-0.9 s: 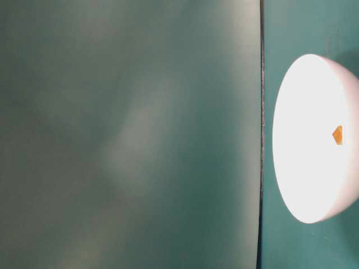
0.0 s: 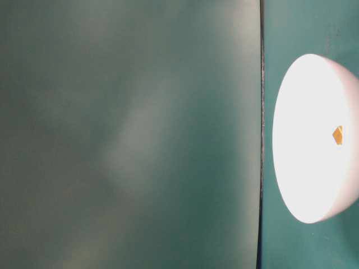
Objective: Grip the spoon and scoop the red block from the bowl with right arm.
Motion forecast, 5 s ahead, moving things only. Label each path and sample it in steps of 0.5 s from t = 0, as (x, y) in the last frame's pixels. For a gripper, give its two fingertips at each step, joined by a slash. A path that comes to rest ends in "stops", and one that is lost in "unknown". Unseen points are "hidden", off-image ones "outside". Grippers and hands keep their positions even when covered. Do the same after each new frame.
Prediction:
red plastic spoon: hidden hidden hidden hidden (329, 22) (244, 58) (270, 73) (283, 77) (298, 100) (307, 125) (303, 148)
small red block: (341, 136) (341, 136) (341, 136) (341, 136) (341, 136) (341, 136) (341, 136) (341, 136) (338, 157) (331, 180) (321, 198)
robot's right gripper: outside outside outside outside outside (192, 15)/(206, 14) (222, 51)/(225, 49) (230, 62)/(233, 60) (260, 72)/(259, 69) (258, 107)/(258, 100) (254, 126)/(254, 118)

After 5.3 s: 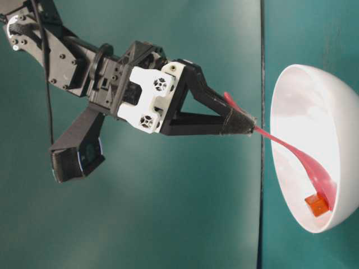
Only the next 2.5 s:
red plastic spoon: (302, 156) (292, 143) (225, 126) (145, 106) (115, 95) (120, 96)
small red block: (317, 205) (307, 195) (230, 173) (144, 145) (114, 132) (120, 134)
white bowl: (319, 148) (320, 141) stops
robot's right gripper: (251, 133)/(252, 124) (249, 124)/(251, 115) (207, 86)/(214, 82) (96, 39)/(115, 45) (87, 37)/(108, 43) (87, 37)/(108, 43)

